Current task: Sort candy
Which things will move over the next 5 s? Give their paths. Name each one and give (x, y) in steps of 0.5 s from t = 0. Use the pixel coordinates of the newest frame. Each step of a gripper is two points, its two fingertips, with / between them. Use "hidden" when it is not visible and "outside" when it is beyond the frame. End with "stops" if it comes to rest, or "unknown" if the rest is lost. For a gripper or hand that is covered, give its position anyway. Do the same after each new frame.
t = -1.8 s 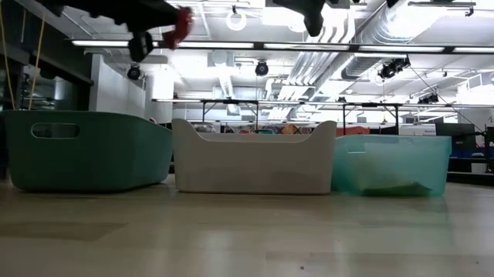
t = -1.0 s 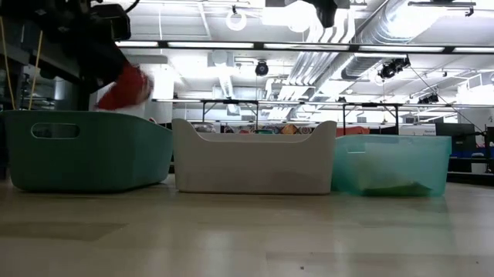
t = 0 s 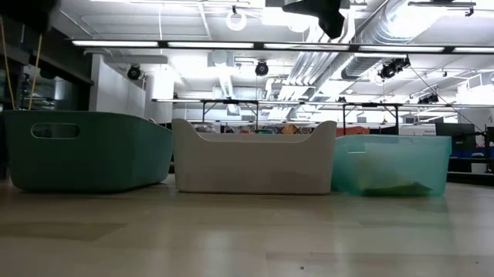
yellow candy bag: hidden hidden hidden hidden hidden hidden hidden (225, 12) (245, 20) (251, 22) (252, 24)
robot's left gripper: outside outside outside outside outside outside outside (207, 6)/(207, 6) (251, 15)/(251, 15) (254, 15)/(254, 15) (253, 16)/(254, 13)
robot's right gripper: outside/(284, 9) outside/(285, 15) outside/(286, 17) outside/(286, 18) outside/(286, 18) outside/(286, 18) outside/(288, 20) outside outside/(271, 18) (243, 3)/(253, 27) (250, 18)/(251, 20)

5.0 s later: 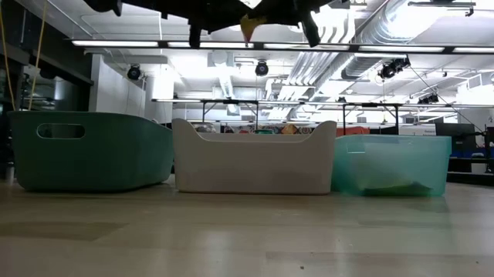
yellow candy bag: (252, 24) (340, 65) (358, 96) (376, 127) (391, 153) (393, 153) (395, 154) stops
robot's left gripper: (253, 16)/(254, 13) (193, 39)/(198, 29) (192, 39)/(195, 26) (178, 20)/(179, 7) (152, 16)/(152, 16) (141, 52)/(141, 52) (141, 64)/(141, 64) stops
robot's right gripper: (250, 18)/(251, 20) (339, 59)/(339, 59) (376, 114)/(377, 115) (373, 103)/(380, 123) (322, 21)/(324, 36) (325, 1)/(325, 2) (377, 29)/(377, 29) (398, 15)/(398, 15) (393, 43)/(393, 43) (387, 74)/(387, 74) (387, 75)/(387, 75)

